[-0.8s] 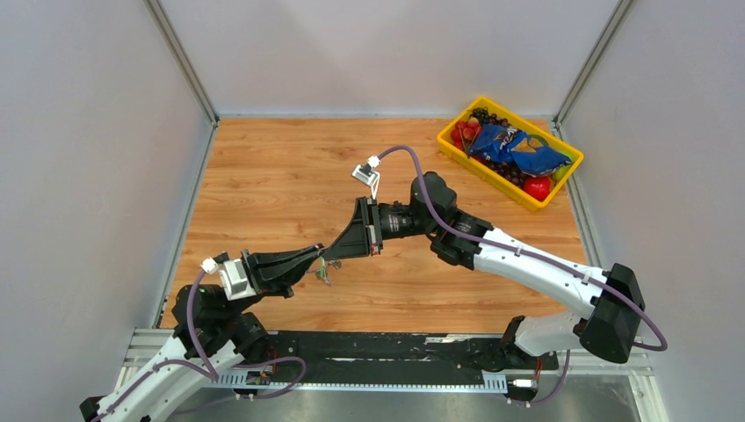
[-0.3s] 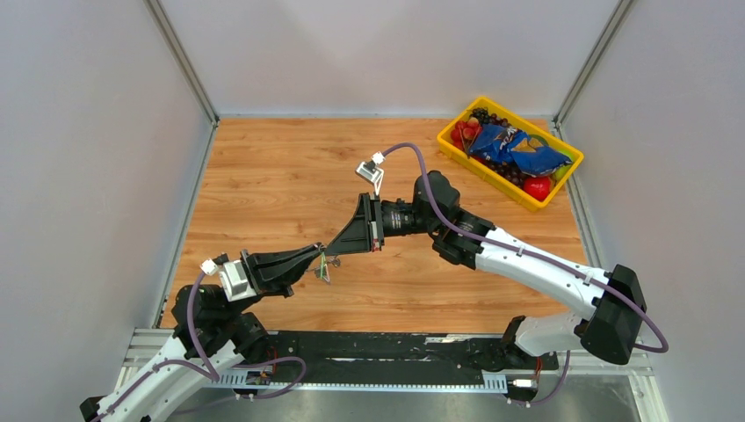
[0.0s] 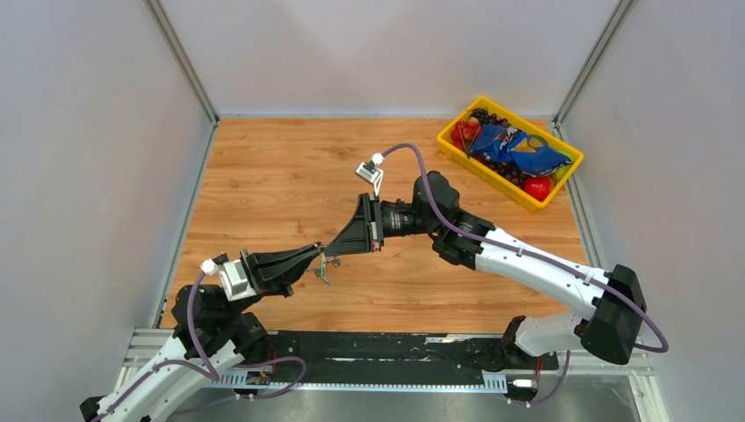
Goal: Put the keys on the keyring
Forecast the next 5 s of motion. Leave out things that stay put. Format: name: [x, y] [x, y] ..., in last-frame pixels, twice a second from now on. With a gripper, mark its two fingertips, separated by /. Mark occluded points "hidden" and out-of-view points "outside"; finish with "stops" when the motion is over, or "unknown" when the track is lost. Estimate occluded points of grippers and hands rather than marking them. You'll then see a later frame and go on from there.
metal keyring with keys: [326, 265] [325, 265] [324, 265] [324, 265] [323, 264] [323, 264] [323, 265] [322, 267] [327, 256] [330, 240] [340, 227]
key with green tag: [322, 265] [320, 264] [318, 265] [318, 265] [317, 263] [310, 258] [306, 261] [305, 260] [323, 247] [335, 232] [352, 210]
robot's left gripper: [322, 246]/[322, 246] [321, 244]/[321, 244] [321, 244]/[321, 244] [320, 246]/[320, 246] [319, 248]/[319, 248] [322, 247]/[322, 247] [322, 247]/[322, 247] [328, 242]/[335, 255] [334, 235]/[334, 235] [337, 218]/[337, 218] [351, 204]/[351, 204]
robot's right gripper: [324, 251]/[324, 251] [322, 254]/[322, 254] [318, 253]/[318, 253] [318, 254]/[318, 254] [320, 253]/[320, 253] [317, 244]/[317, 244] [313, 245]/[313, 245] [312, 245]/[312, 245] [333, 235]/[333, 235] [371, 234]/[373, 230] [380, 246]/[398, 240]

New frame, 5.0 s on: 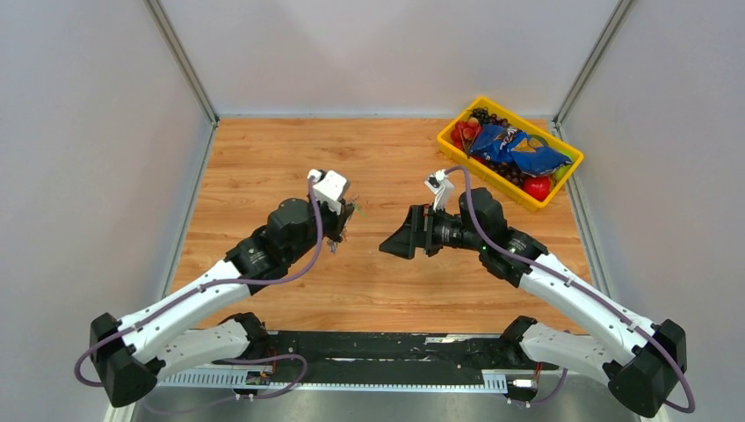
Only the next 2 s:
metal keyring with keys: [341, 226] [354, 249] [369, 247] stops
key with green tag: [354, 209] [372, 235] [387, 253] [385, 248] [384, 247]
robot's left gripper: [352, 206]/[352, 206] [366, 231]/[367, 232] [373, 223]/[395, 240] [357, 179]/[386, 200] [322, 185]/[354, 204]
robot's right gripper: [380, 247]/[399, 241] [387, 249]/[409, 243] [398, 245]/[423, 240] [403, 226]/[433, 223] [408, 203]/[440, 200]

